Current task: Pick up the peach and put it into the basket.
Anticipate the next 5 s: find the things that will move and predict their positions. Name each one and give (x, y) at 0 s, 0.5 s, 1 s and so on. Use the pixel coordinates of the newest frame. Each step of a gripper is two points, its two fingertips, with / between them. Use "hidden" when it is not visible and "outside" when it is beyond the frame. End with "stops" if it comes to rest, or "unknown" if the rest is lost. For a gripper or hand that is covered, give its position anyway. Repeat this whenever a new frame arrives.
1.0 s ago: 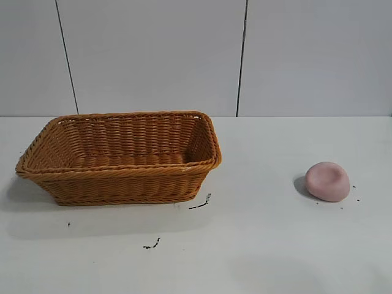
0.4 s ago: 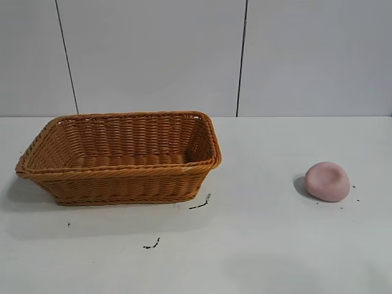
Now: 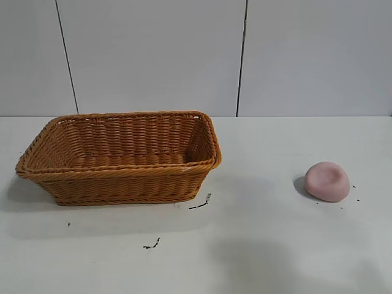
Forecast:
pink peach: (327, 182) (327, 182) (327, 182) (327, 182) (327, 182) (328, 180) (335, 95) (224, 59) (158, 141) (152, 156) (151, 164)
black robot gripper: outside outside (319, 143)/(379, 139) (309, 173)/(365, 169) (304, 183)/(356, 178) (327, 180)/(345, 171) (334, 95)/(353, 85) (225, 59)/(241, 49) (158, 142)/(170, 132) (185, 110)/(214, 103) (219, 67)/(268, 63)

